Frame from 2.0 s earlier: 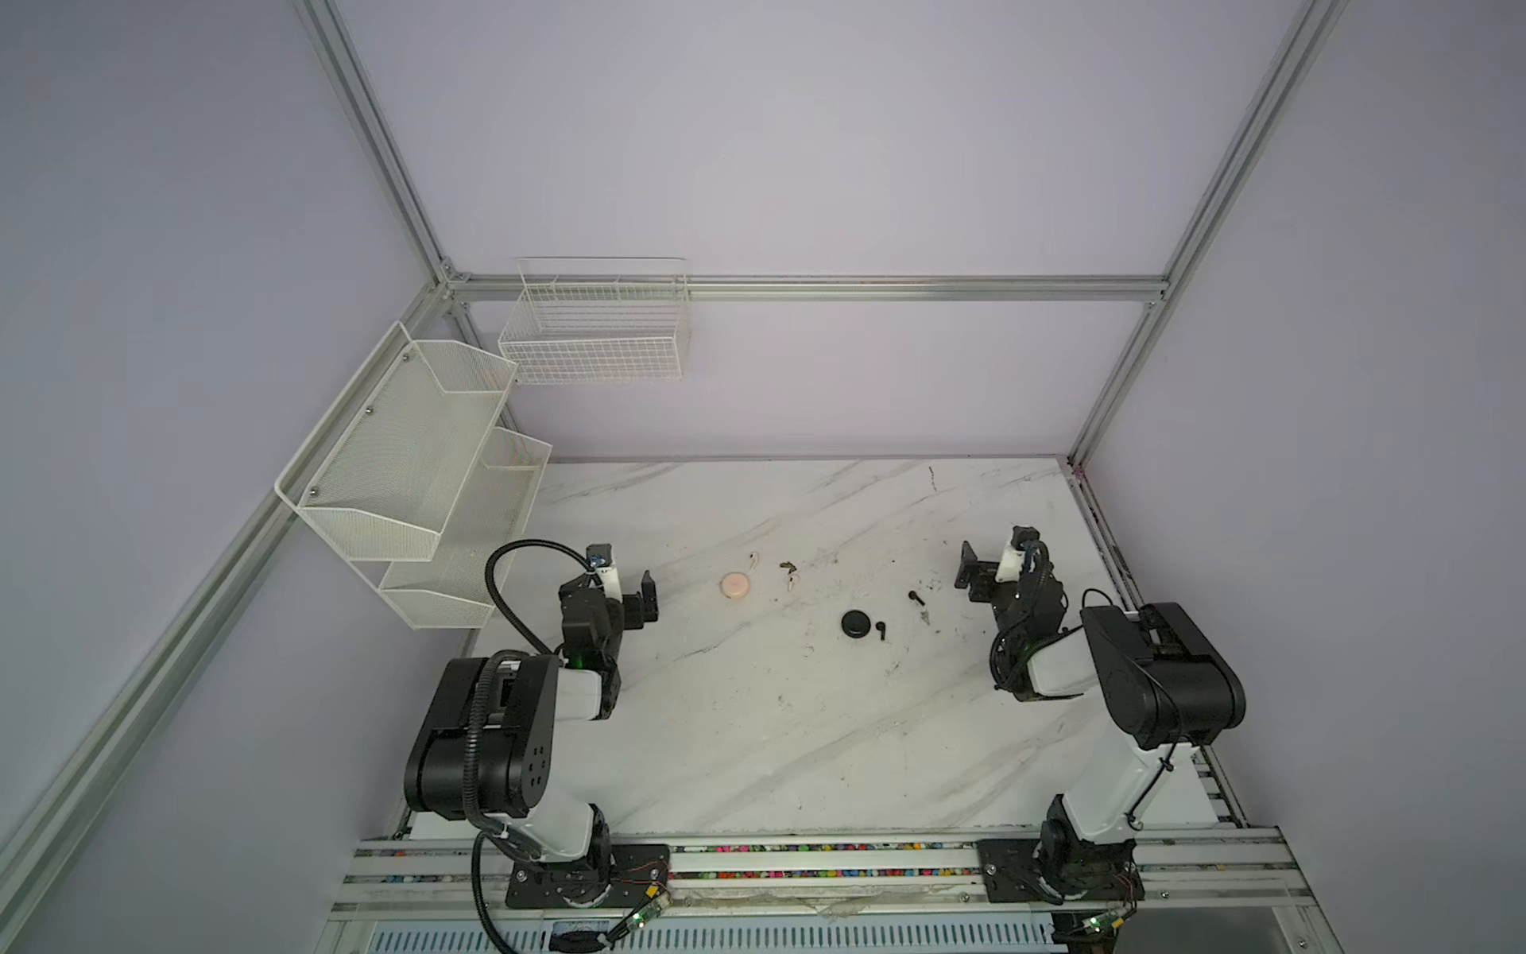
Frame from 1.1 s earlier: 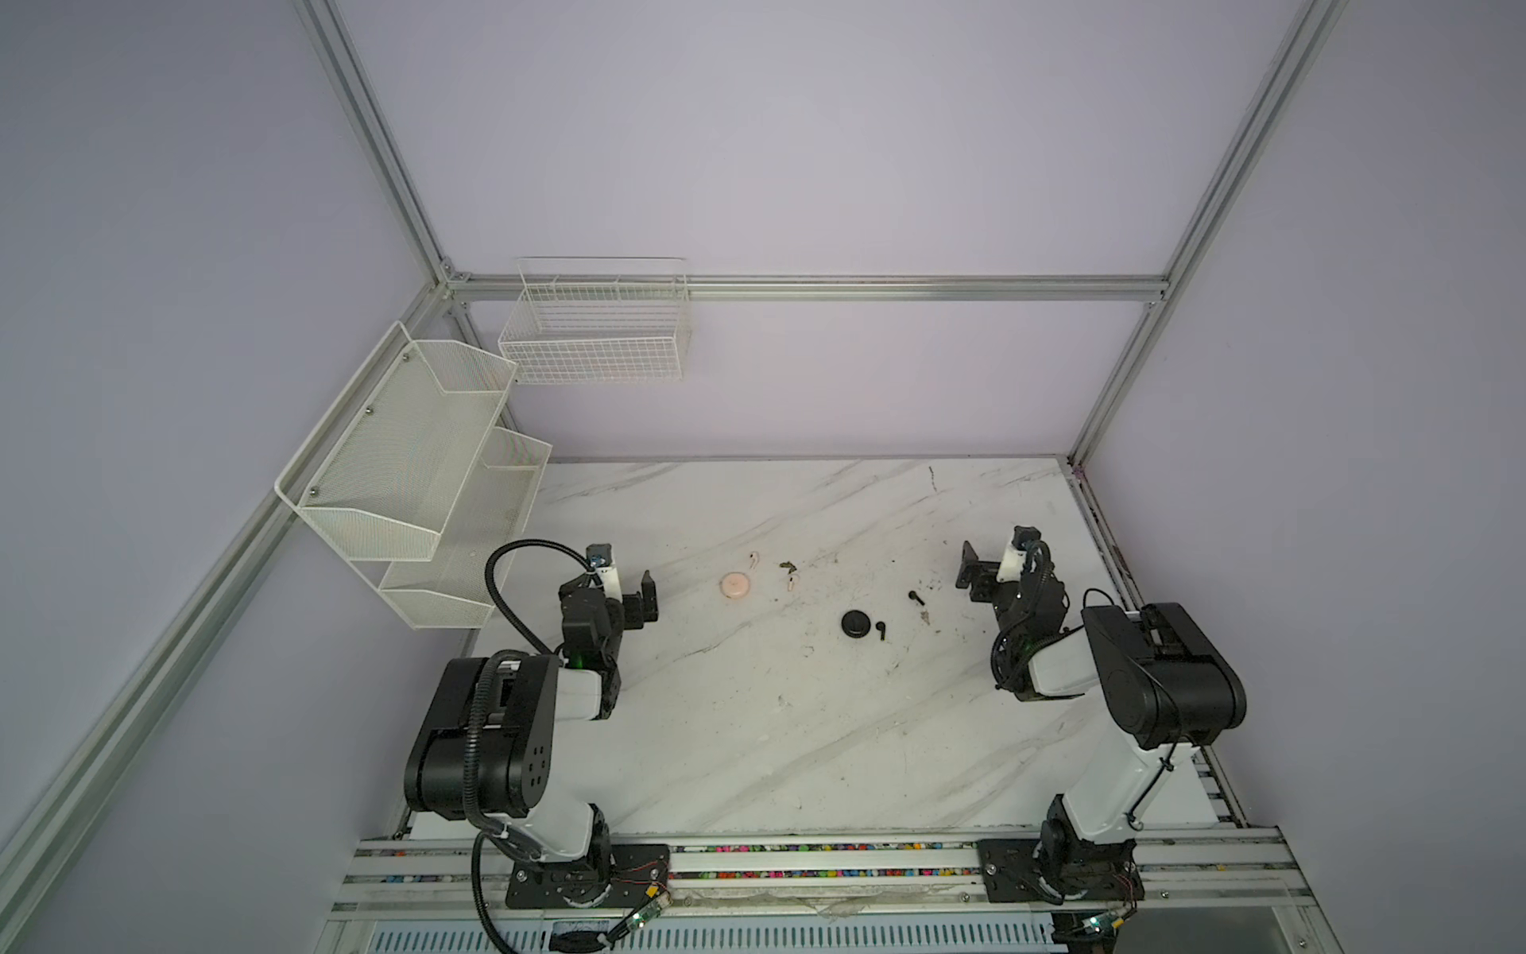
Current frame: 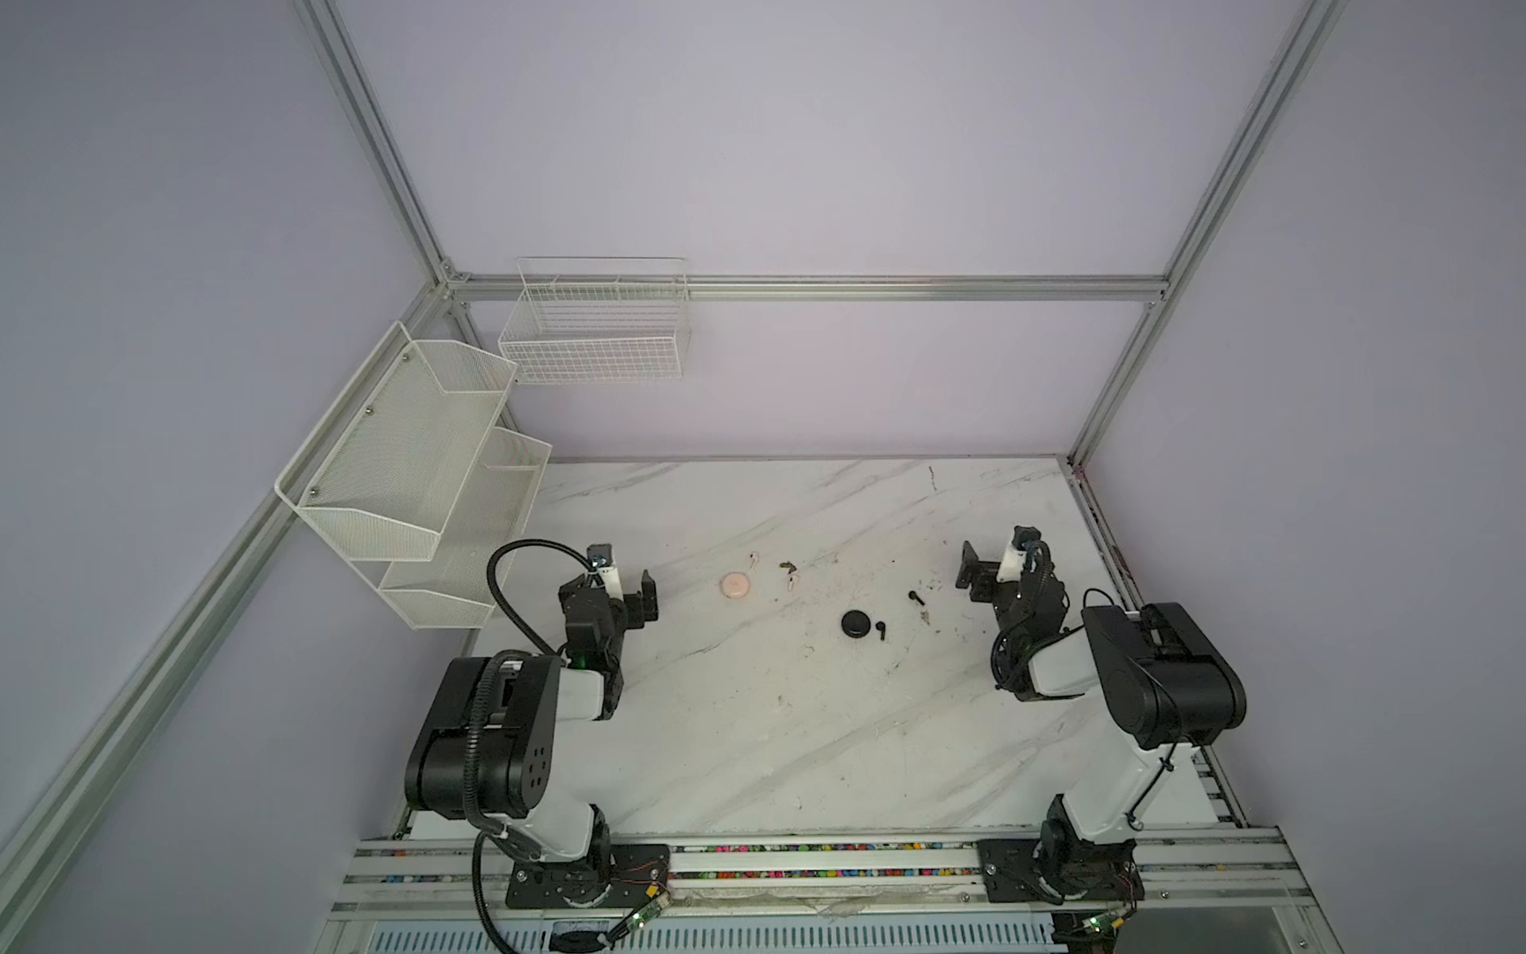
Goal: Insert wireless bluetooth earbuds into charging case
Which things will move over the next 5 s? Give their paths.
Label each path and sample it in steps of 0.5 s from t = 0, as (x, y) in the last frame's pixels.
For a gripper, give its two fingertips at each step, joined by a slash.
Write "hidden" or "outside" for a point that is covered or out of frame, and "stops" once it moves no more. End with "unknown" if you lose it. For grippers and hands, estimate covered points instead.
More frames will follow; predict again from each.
robot's left gripper: (586, 576)/(645, 574) (586, 574)/(645, 571) (573, 569)/(636, 563) (645, 572)/(704, 566) (688, 591)/(743, 582) (706, 607)/(759, 599) (718, 617)/(769, 608) (720, 618)/(771, 609) (720, 620)/(770, 610) (720, 619)/(770, 610) (720, 607)/(770, 598)
robot's right gripper: (967, 544)/(1022, 547) (967, 544)/(1022, 547) (977, 507)/(1034, 515) (891, 523)/(940, 532) (866, 545)/(913, 550) (830, 591)/(875, 584) (836, 607)/(874, 595) (834, 616)/(868, 604) (832, 629)/(864, 617) (833, 631)/(861, 621) (825, 649)/(851, 638)

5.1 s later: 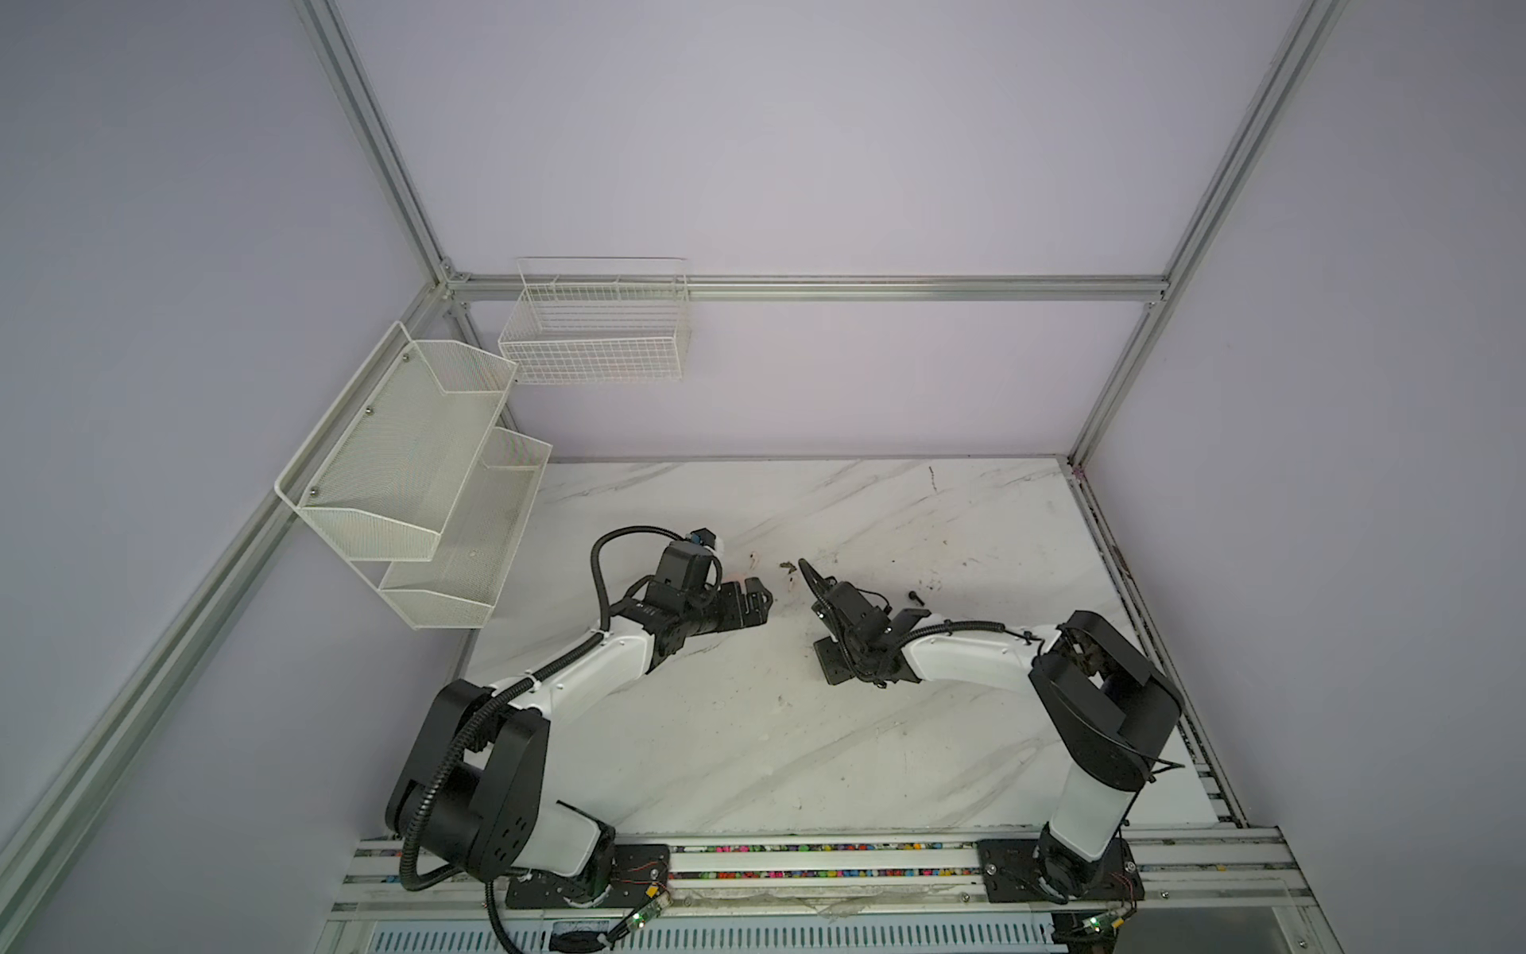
robot's left gripper: (719, 607)/(770, 598) (720, 604)/(771, 594) (716, 612)/(767, 602) (715, 628)/(765, 616) (717, 679)/(763, 659) (708, 702)/(755, 681) stops
robot's right gripper: (823, 658)/(850, 647) (818, 693)/(847, 683) (807, 706)/(843, 694) (784, 730)/(819, 716) (790, 689)/(827, 673) (783, 710)/(823, 694) (784, 711)/(816, 696) stops

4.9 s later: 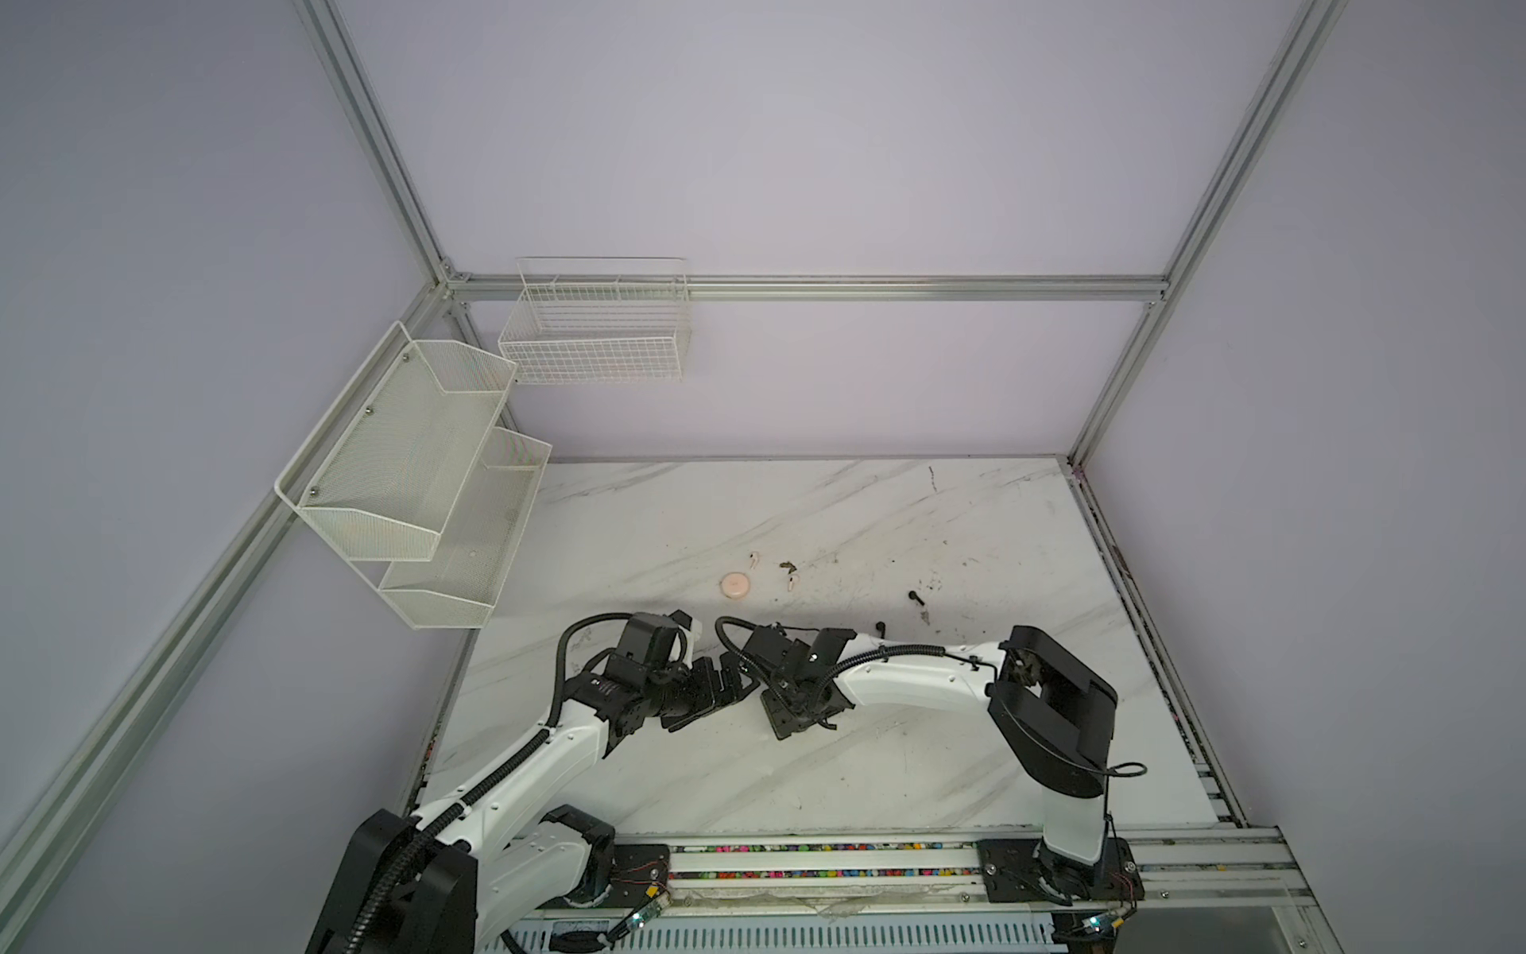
robot's left gripper: (712, 704)/(757, 682) (712, 703)/(758, 681) (727, 681)/(770, 670) (760, 648)/(794, 652) (775, 627)/(800, 630) (791, 613)/(812, 618) (802, 610)/(819, 612) (798, 601)/(815, 604) stops
robot's right gripper: (778, 718)/(810, 704) (781, 719)/(811, 706) (801, 657)/(831, 654) (794, 600)/(821, 608) (791, 585)/(816, 597) (790, 585)/(816, 597) (787, 584)/(811, 596) (786, 584)/(810, 596) (785, 583)/(809, 595) (783, 580)/(806, 593) (819, 554)/(856, 564)

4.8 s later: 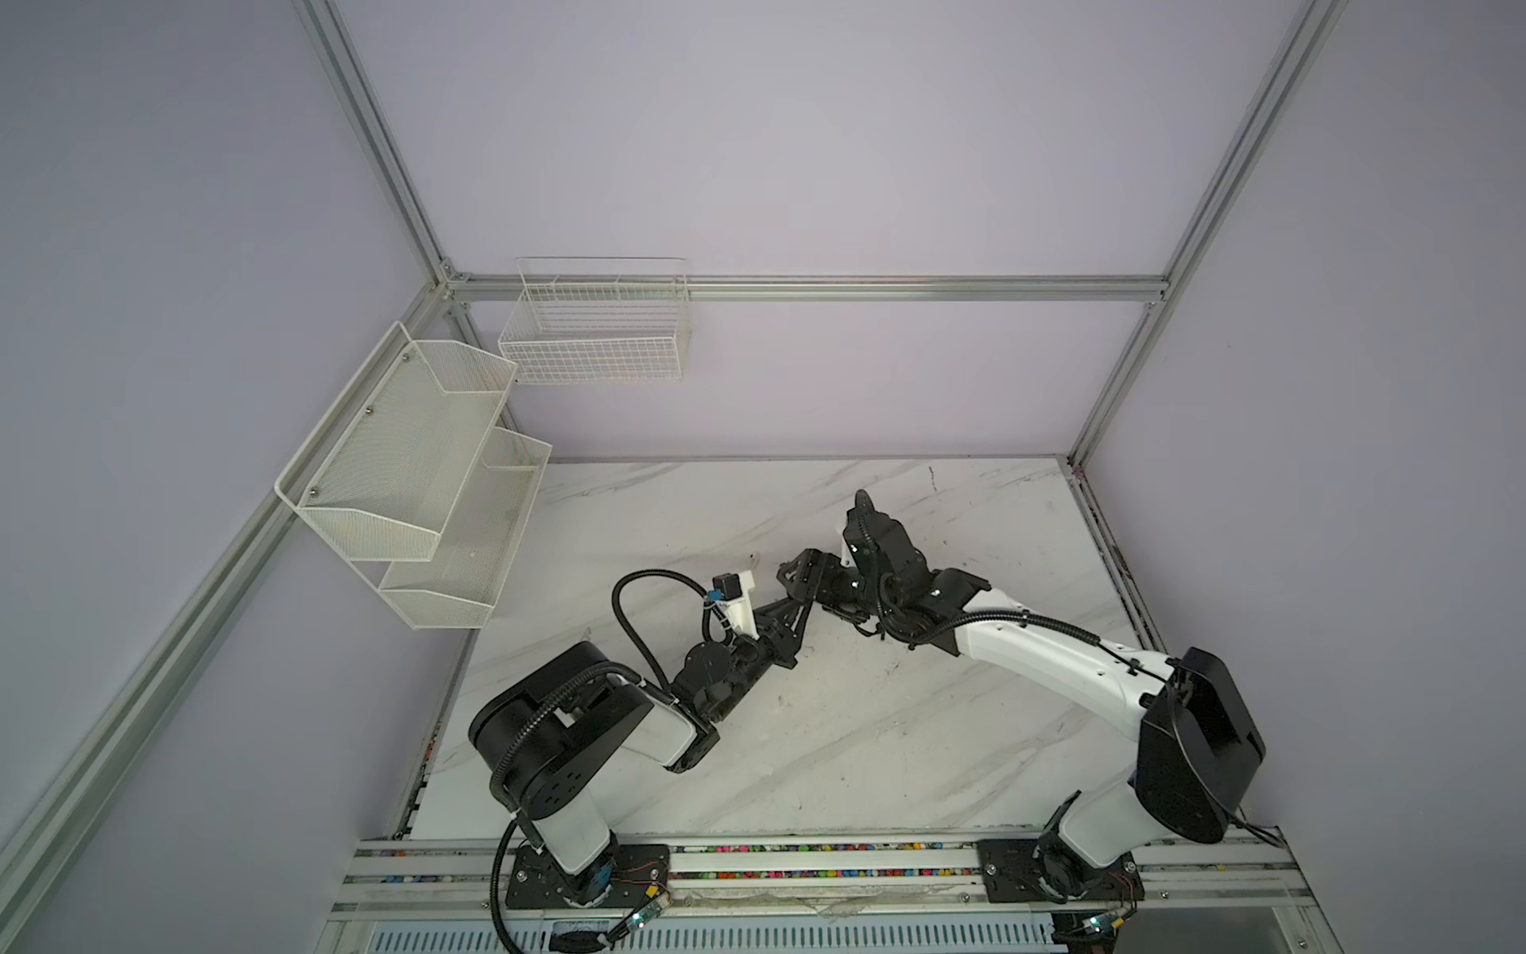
round black charging case: (792, 580) (801, 577) (818, 601) (820, 606) (821, 611) stops
robot's left gripper: (801, 597)/(809, 598) (802, 588)/(806, 592) (817, 612)/(819, 616) (820, 623)/(823, 628) stops
robot's right gripper: (781, 573)/(816, 590) (857, 567)/(896, 558) (841, 606)/(872, 586) (829, 609)/(857, 585) (836, 607)/(863, 587) (824, 621)/(848, 600) (832, 612)/(857, 595) (839, 608)/(863, 592) (850, 600)/(874, 584) (856, 610)/(871, 595) (848, 617)/(854, 609)

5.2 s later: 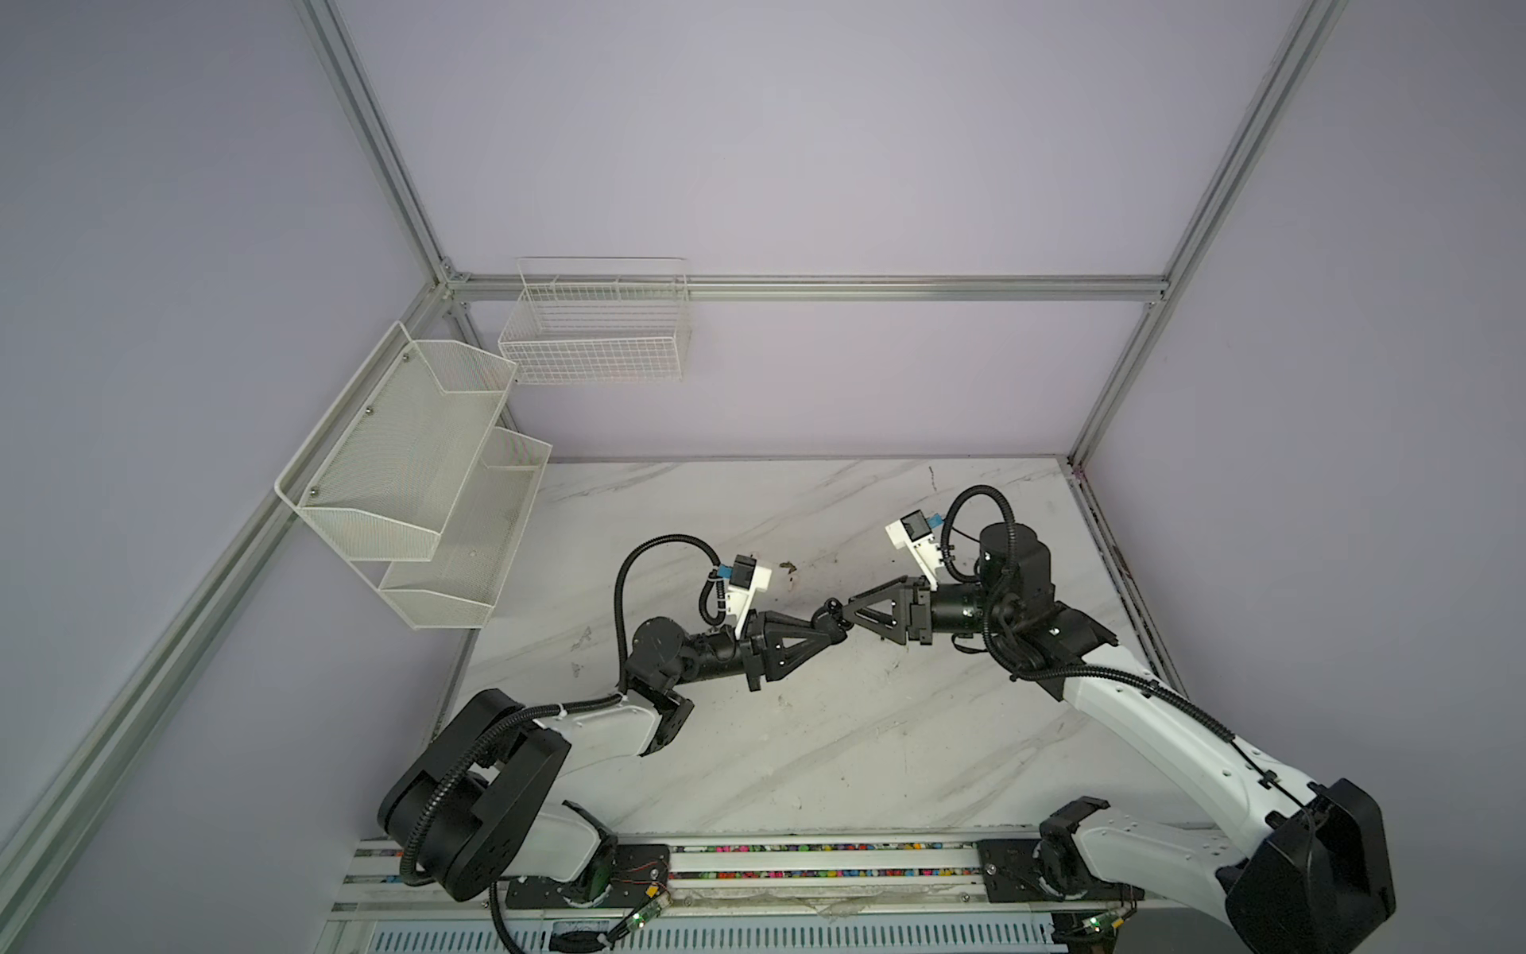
round black charging case: (827, 620) (827, 620) (827, 620) (827, 620) (825, 618) (844, 583) (851, 607) (848, 634) (837, 651) stops
robot's left gripper: (827, 633)/(828, 638) (827, 632)/(828, 638) (827, 630)/(827, 637) (827, 630)/(827, 636) (826, 621)/(828, 638) (809, 607)/(815, 633) (816, 637)/(823, 663) (821, 641)/(823, 677) (832, 649)/(831, 676) stops
robot's right gripper: (845, 612)/(851, 605) (841, 610)/(846, 604) (838, 610)/(840, 606) (835, 612)/(837, 608) (835, 612)/(837, 609) (850, 576)/(854, 571) (856, 600)/(861, 591) (852, 628)/(855, 618) (839, 641)/(842, 631) stops

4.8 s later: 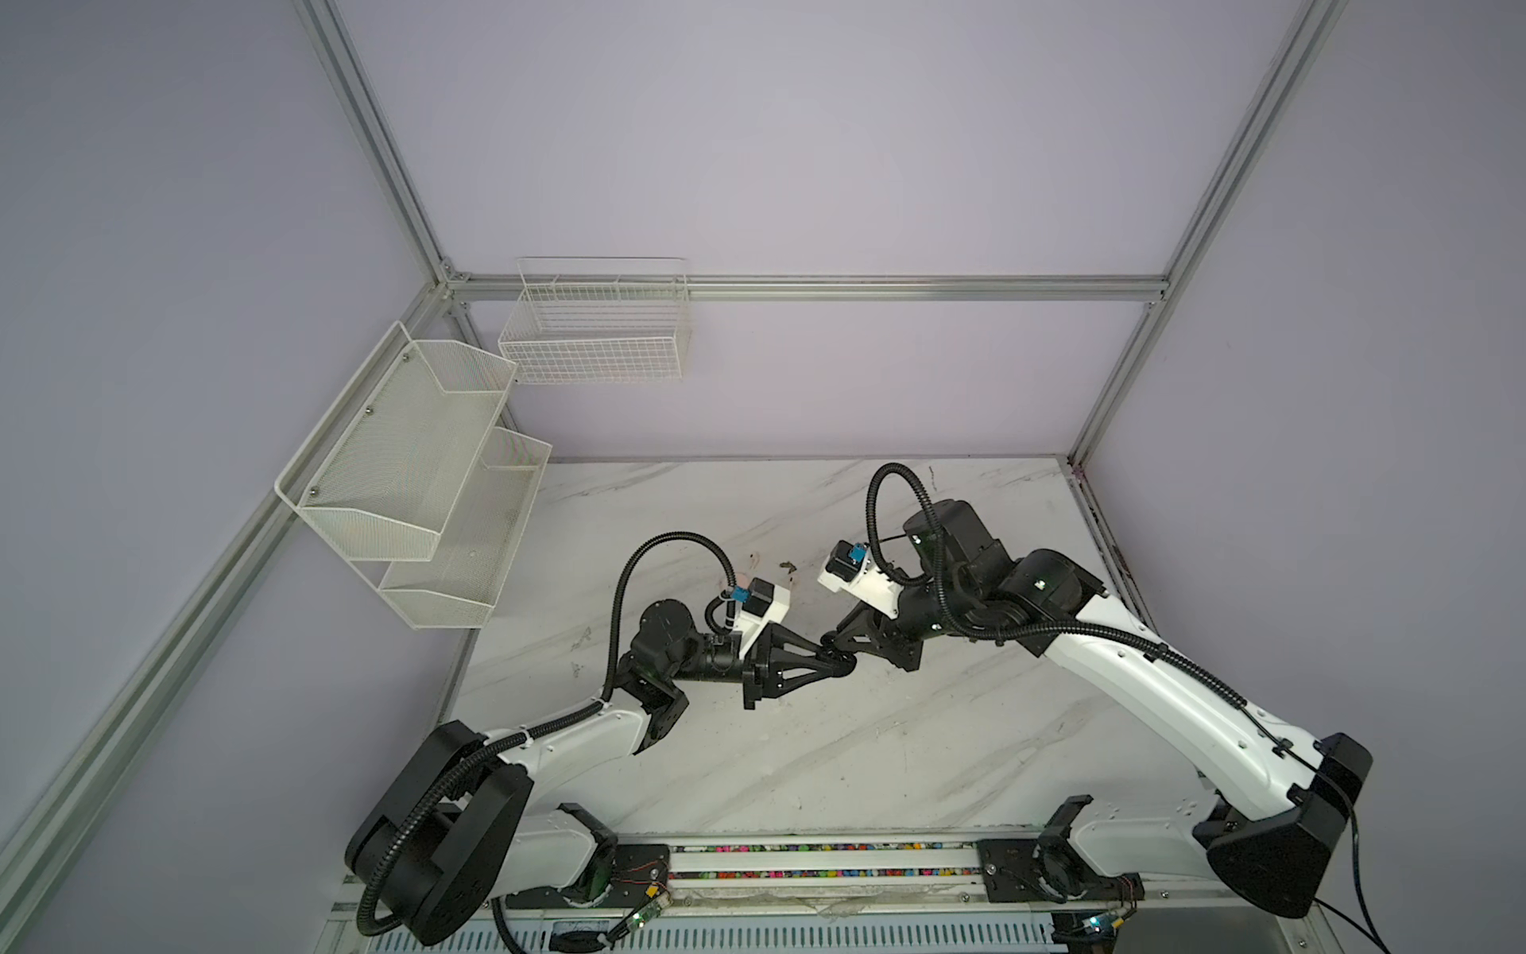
round black charging case: (837, 653) (837, 644) (825, 613) (792, 603) (797, 598) (803, 602) (807, 609) stops
robot's left gripper: (831, 658)/(831, 670) (830, 649)/(831, 661) (820, 619)/(825, 631) (788, 611)/(796, 620) (795, 601)/(803, 611) (798, 610)/(804, 621) (801, 615)/(807, 626) stops
robot's right gripper: (836, 644)/(839, 634) (836, 616)/(857, 577) (899, 559)/(944, 538) (878, 573)/(917, 561) (864, 635)/(896, 630) (871, 625)/(895, 622) stops

